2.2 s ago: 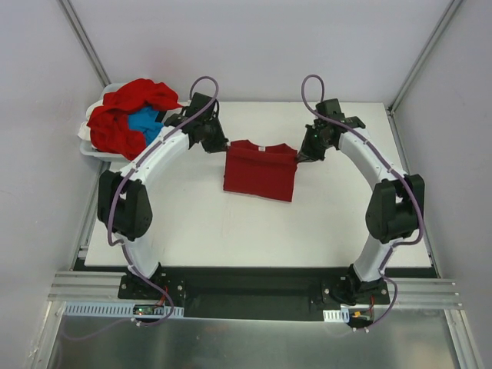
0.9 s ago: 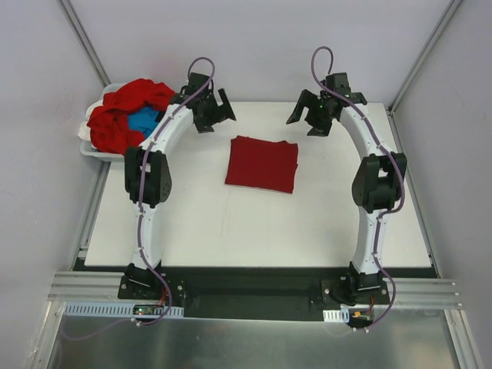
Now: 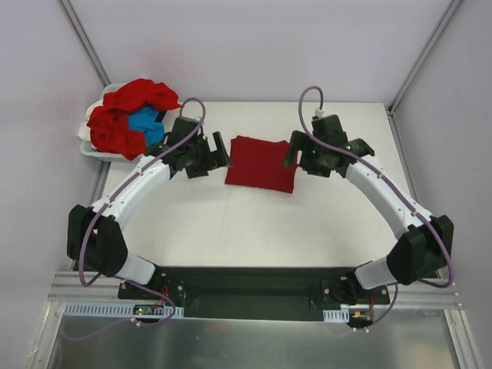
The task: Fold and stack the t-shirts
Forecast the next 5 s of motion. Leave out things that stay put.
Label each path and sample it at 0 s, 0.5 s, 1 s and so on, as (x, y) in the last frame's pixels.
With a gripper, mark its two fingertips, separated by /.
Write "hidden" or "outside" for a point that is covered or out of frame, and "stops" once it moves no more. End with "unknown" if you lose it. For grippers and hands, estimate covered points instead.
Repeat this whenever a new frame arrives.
dark red t-shirt: (262, 165) (262, 165) (262, 165) (262, 165) (269, 162) (299, 156) (332, 146) (346, 132) (349, 131) (361, 133) (362, 133)
robot's left gripper: (208, 172)/(231, 163) (192, 179)/(215, 168) (180, 189)/(203, 176) (175, 196)/(196, 182) (174, 197)/(196, 183) (174, 189)/(197, 176) (175, 178)/(198, 165) (179, 170)/(202, 157) (179, 168)/(202, 157) (178, 158)/(202, 147) (178, 149)/(202, 139)
robot's right gripper: (283, 165)/(308, 172) (267, 154)/(291, 160) (248, 150)/(272, 154) (249, 170)/(272, 170) (257, 169)/(280, 169) (287, 164)/(309, 164) (322, 154)/(344, 153) (338, 135)/(359, 137) (342, 133)/(362, 132) (357, 130)/(377, 132) (375, 85)/(399, 91)

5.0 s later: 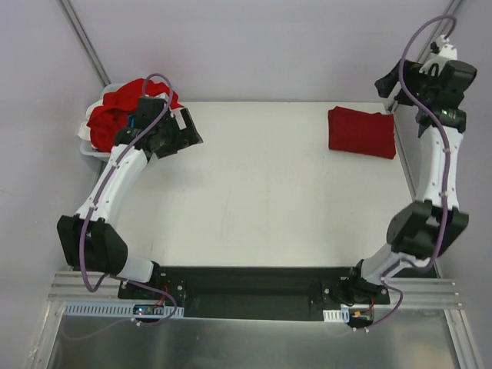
robot's left gripper: (177, 150)/(202, 140) (176, 169)/(200, 158) (177, 168)/(200, 156) (176, 167)/(199, 155) (175, 164)/(199, 153) (170, 156)/(195, 145) (175, 158)/(198, 147) (171, 183)/(192, 168) (163, 185)/(185, 170) (160, 175)/(185, 163) (167, 161)/(191, 150)
robot's right gripper: (377, 83)/(401, 89) (346, 151)/(366, 163) (350, 140)/(371, 152) (342, 144)/(361, 156) (321, 149)/(344, 156) (331, 133)/(358, 137) (317, 129)/(338, 138) (247, 83)/(266, 93) (282, 117)/(306, 125) (309, 164)/(336, 168) (315, 141)/(343, 144)

